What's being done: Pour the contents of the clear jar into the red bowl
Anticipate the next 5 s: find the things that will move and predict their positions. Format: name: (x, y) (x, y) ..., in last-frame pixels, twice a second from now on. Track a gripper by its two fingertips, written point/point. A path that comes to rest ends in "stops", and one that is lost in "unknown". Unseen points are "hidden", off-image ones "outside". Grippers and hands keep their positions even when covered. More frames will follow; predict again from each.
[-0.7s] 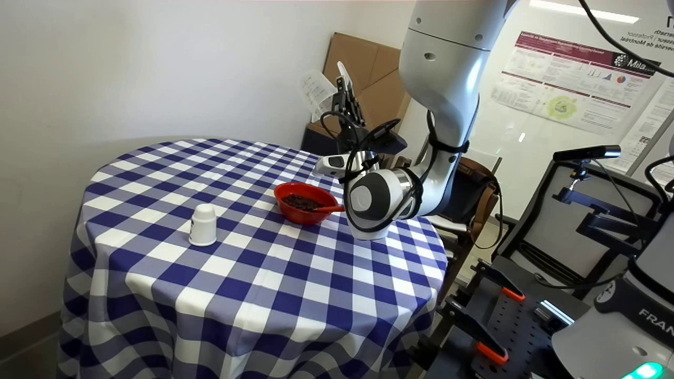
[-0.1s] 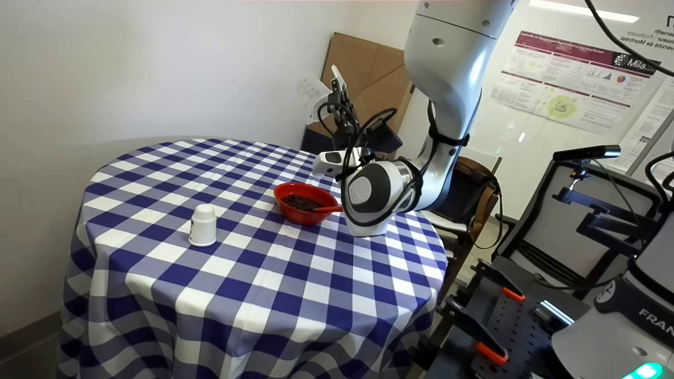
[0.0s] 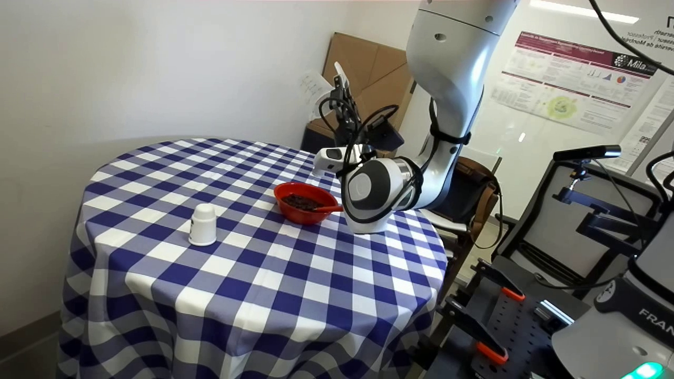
clear plastic jar: (317, 92) (318, 93) (313, 120) (308, 139) (326, 123) (345, 124) (354, 137) (351, 164) (349, 178) stops
gripper: (335, 76)/(340, 81) (338, 79)/(342, 83) (328, 97)/(333, 102) (319, 117)/(324, 124) (341, 105)/(346, 112) (366, 105)/(369, 113) (369, 128)/(372, 135) (368, 158)/(371, 164) (368, 171)/(370, 176) stops

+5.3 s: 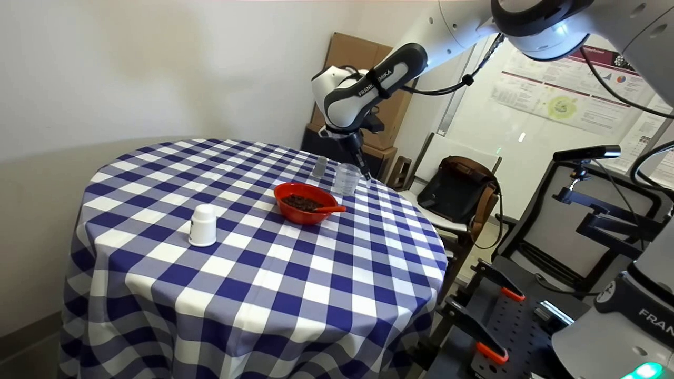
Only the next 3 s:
gripper: (367, 175)/(369, 179) (367, 172)/(370, 179) (363, 148)/(370, 163) (369, 112)/(372, 134) (374, 98)/(369, 122) (370, 93)/(358, 113) (369, 101)/(355, 114)

